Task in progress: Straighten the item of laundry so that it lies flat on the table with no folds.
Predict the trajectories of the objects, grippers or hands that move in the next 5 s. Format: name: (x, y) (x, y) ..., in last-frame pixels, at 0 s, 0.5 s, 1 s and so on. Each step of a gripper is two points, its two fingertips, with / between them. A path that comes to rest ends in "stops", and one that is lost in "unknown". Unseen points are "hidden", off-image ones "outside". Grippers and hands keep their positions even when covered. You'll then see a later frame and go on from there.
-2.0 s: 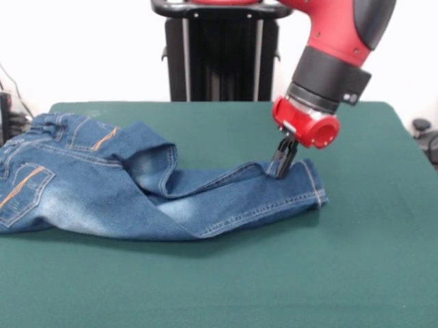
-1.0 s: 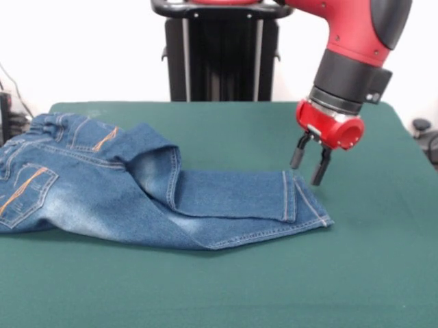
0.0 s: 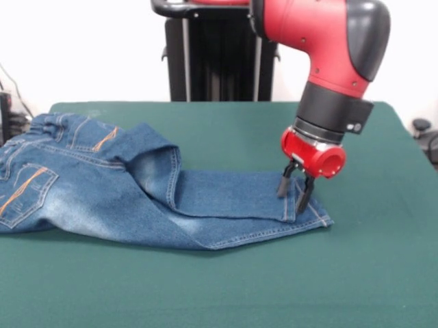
gripper: (295, 212)/(282, 199) (291, 212)/(281, 203) (291, 207)/(291, 207) (298, 212)/(285, 200) (296, 204)/(282, 193) (296, 205)/(281, 193) (288, 200)/(288, 200) (288, 200)/(288, 200) (287, 167)/(287, 167) (278, 148)/(273, 145) (280, 153)/(268, 143)

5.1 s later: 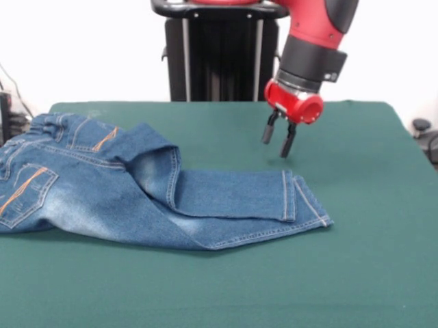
gripper: (279, 156)/(266, 146) (269, 175)/(257, 165) (269, 175)/(258, 164) (268, 175)/(257, 164) (259, 174)/(249, 164) (256, 172)/(245, 162) (229, 174)/(220, 163) (226, 177)/(218, 165) (227, 177)/(218, 166) (227, 177)/(218, 166) (228, 174)/(228, 174)

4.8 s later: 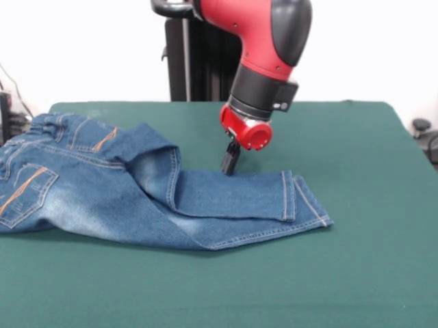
blue denim jeans: (142, 190) (142, 190) (142, 190) (142, 190) (142, 190) (142, 190) (142, 189) (142, 189) (147, 188) (150, 186) (151, 183)
gripper: (225, 174)/(224, 173) (229, 174)/(229, 174) (234, 182)/(224, 171) (228, 187)/(218, 176) (218, 195)/(209, 184) (219, 195)/(209, 184) (213, 190)/(213, 190) (213, 189)/(213, 189) (244, 175)/(244, 175) (258, 166)/(258, 166) (246, 153)/(246, 153)

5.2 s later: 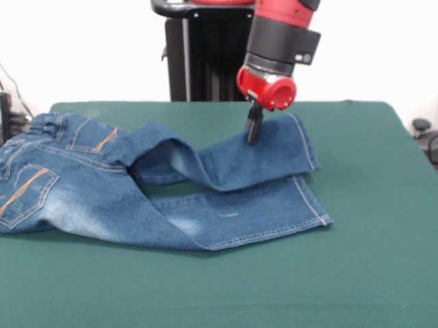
blue denim jeans: (151, 181) (150, 176) (150, 175) (152, 171) (153, 164) (151, 169) (152, 177) stops
gripper: (248, 141)/(248, 141) (255, 119)/(255, 119) (257, 115)/(257, 115) (287, 96)/(287, 96) (306, 63)/(306, 63) (267, 77)/(267, 77) (263, 95)/(252, 88) (272, 101)/(261, 94) (281, 101)/(268, 94) (277, 128)/(265, 119) (263, 160)/(252, 148)

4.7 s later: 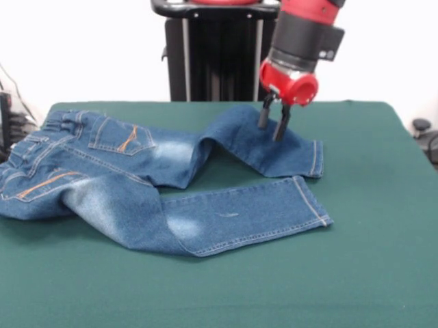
gripper: (272, 142)/(261, 132) (265, 168)/(254, 155) (295, 187)/(282, 173) (311, 193)/(296, 179) (327, 168)/(311, 156) (327, 155)/(311, 144) (322, 158)/(307, 146) (310, 169)/(296, 156) (309, 176)/(296, 163) (321, 180)/(308, 167) (316, 183)/(303, 170)

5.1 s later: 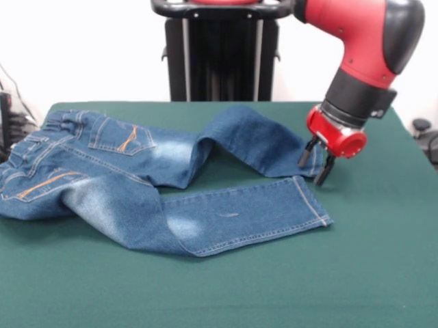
blue denim jeans: (152, 178) (152, 178) (152, 178) (154, 178) (154, 178) (159, 178) (164, 179) (168, 180) stops
gripper: (314, 184)/(301, 171) (308, 190)/(297, 177) (311, 186)/(303, 178) (314, 180)/(314, 180) (314, 180)/(314, 180) (336, 167)/(336, 167) (371, 155)/(371, 155) (379, 161)/(368, 149) (380, 162)/(369, 150) (329, 175)/(323, 162) (250, 187)/(248, 175)

